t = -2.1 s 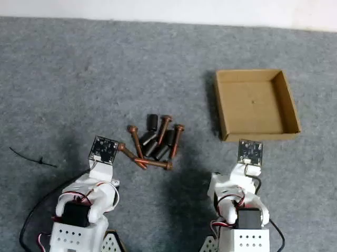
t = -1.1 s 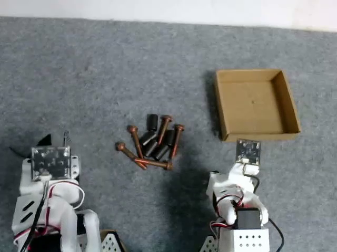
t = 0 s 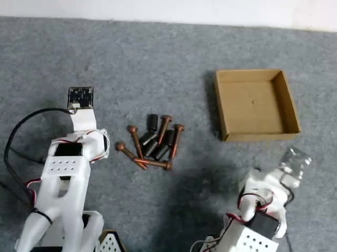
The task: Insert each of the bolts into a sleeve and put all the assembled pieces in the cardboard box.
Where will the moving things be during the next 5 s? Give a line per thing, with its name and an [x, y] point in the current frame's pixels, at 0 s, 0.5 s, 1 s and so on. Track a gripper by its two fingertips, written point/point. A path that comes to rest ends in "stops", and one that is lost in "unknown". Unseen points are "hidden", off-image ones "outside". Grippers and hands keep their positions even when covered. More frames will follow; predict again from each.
black sleeve: [151, 148] [151, 148] [151, 148] hidden hidden [156, 150] [159, 150] [159, 150] [159, 150] hidden hidden
black sleeve: [161, 152] [161, 152] [161, 152] hidden hidden hidden hidden [181, 156] stops
copper bolt: [176, 141] [176, 141] [176, 141] [177, 141] [180, 142] hidden [195, 146] stops
copper bolt: [136, 141] [136, 141] [136, 141] hidden hidden [143, 140] stops
left gripper: [88, 148]/[102, 145] [85, 147]/[99, 144] [82, 147]/[96, 143] [79, 146]/[93, 142] [79, 146]/[93, 142] [79, 146]/[93, 142] [79, 146]/[93, 142] [79, 146]/[93, 142] [79, 146]/[93, 142] [92, 147]/[106, 142] [105, 147]/[118, 142]
right gripper: [251, 184]/[259, 189] [209, 162]/[221, 164] [168, 140]/[184, 139] [139, 143]/[156, 142] [142, 147]/[162, 146] [151, 148]/[174, 149] [152, 148]/[177, 149] [152, 150]/[173, 150] [154, 151]/[165, 149] [165, 146]/[175, 143] [176, 141]/[186, 138]

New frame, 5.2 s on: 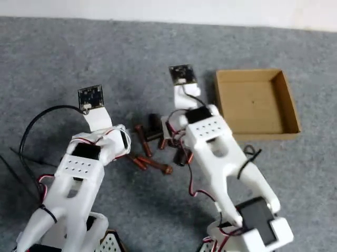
copper bolt: [131, 155] [133, 157] [135, 162] [135, 162] [136, 161] [134, 161] [130, 162] [125, 163] [116, 142] [108, 122] [108, 105]
left gripper: [110, 148]/[123, 142] [116, 151]/[129, 146] [121, 156]/[134, 149] [126, 160]/[139, 154] [128, 159]/[136, 154] [127, 158]/[133, 153] [123, 157]/[130, 154] [119, 156]/[126, 154] [110, 138]/[117, 134] [101, 119]/[107, 115] [102, 103]/[109, 98]
right gripper: [180, 139]/[190, 136] [192, 139]/[202, 137] [196, 139]/[206, 138] [195, 140]/[205, 139] [195, 139]/[205, 138] [195, 138]/[205, 137] [195, 138]/[205, 137] [195, 138]/[205, 137] [186, 136]/[196, 133] [177, 133]/[187, 128] [166, 132]/[176, 125]

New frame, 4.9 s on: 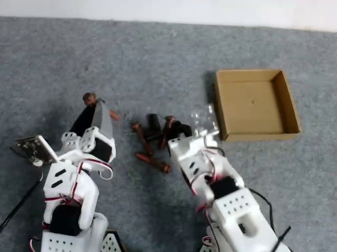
copper bolt: [101, 106] [141, 116] [150, 125] [152, 130] [154, 135] [146, 133] [112, 121] [94, 114] [95, 114] stops
black sleeve: [174, 130] [167, 142] [166, 147] [166, 150] [166, 154] [165, 154] [174, 149] hidden hidden hidden hidden
left gripper: [94, 104]/[100, 99] [133, 113]/[141, 109] [143, 120]/[151, 117] [146, 125]/[154, 123] [148, 130]/[156, 128] [139, 127]/[147, 125] [105, 116]/[112, 112] [86, 112]/[92, 106] [87, 111]/[93, 106] stops
right gripper: [169, 131]/[179, 125] [160, 143]/[172, 135] [158, 147]/[171, 140] [158, 149]/[170, 142] [157, 153]/[168, 144] [155, 153]/[164, 145] [167, 148]/[175, 141] [189, 165]/[196, 159] [198, 182]/[206, 176] [197, 188]/[208, 182] [198, 189]/[208, 183]

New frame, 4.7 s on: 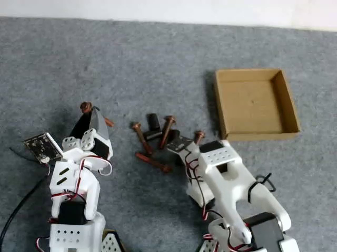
copper bolt: [96, 114] [96, 114] [96, 114] [100, 114] [126, 115] [140, 118] [148, 123] [148, 127] [155, 127] [154, 131] [157, 135]
black sleeve: hidden hidden hidden [178, 138] [171, 146] [167, 146] [165, 146] [166, 147] stops
left gripper: [89, 112]/[95, 107] [89, 112]/[95, 107] [89, 112]/[95, 107] [93, 112]/[99, 107] [118, 111]/[126, 107] [132, 115]/[140, 112] [140, 119]/[148, 116] [141, 122]/[149, 119] [148, 123]/[156, 120] [147, 126]/[155, 124] [149, 130]/[157, 128]
right gripper: [197, 190]/[208, 183] [198, 189]/[208, 183] [191, 170]/[201, 163] [173, 141]/[183, 133] [165, 149]/[176, 141] [161, 148]/[173, 140] [158, 148]/[171, 140] [158, 148]/[171, 140] [158, 149]/[171, 140] stops

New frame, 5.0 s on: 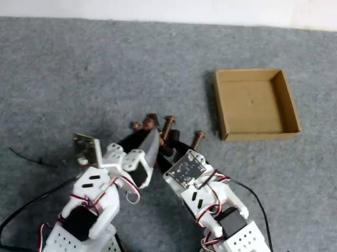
copper bolt: [157, 135] [166, 146] [168, 147] [178, 144] [210, 134] [228, 102] hidden hidden hidden [242, 103] [242, 103]
black sleeve: [166, 149] [165, 146] [168, 146] [177, 143] [209, 132] [227, 99] hidden hidden hidden [242, 101] [242, 101]
left gripper: [149, 130]/[157, 128] [155, 138]/[165, 136] [147, 134]/[166, 134] [124, 121]/[151, 114] [119, 113]/[135, 107] [117, 110]/[123, 109] [116, 110]/[121, 110] [116, 110]/[121, 110] [116, 110]/[121, 110] [116, 110]/[121, 110] [104, 122]/[108, 122]
right gripper: [159, 151]/[172, 142] [159, 149]/[171, 141] [161, 148]/[173, 139] [169, 144]/[180, 135] [201, 131]/[214, 125] [220, 100]/[232, 95] [227, 96]/[240, 94] [233, 100]/[247, 100] [222, 105]/[237, 103] [199, 132]/[215, 128] [189, 150]/[204, 145]

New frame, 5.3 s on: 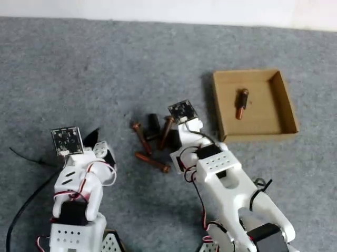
left gripper: [97, 129]/[101, 129] [89, 160]/[94, 160] [88, 175]/[93, 174] [87, 178]/[93, 177] stops
right gripper: [183, 161]/[198, 154] [182, 161]/[197, 155] [181, 162]/[197, 155] [180, 161]/[198, 155] [177, 161]/[198, 156] [175, 160]/[198, 157] [174, 160]/[191, 155] [180, 159]/[192, 154] [194, 156]/[205, 153] [200, 166]/[211, 162] [207, 175]/[217, 172]

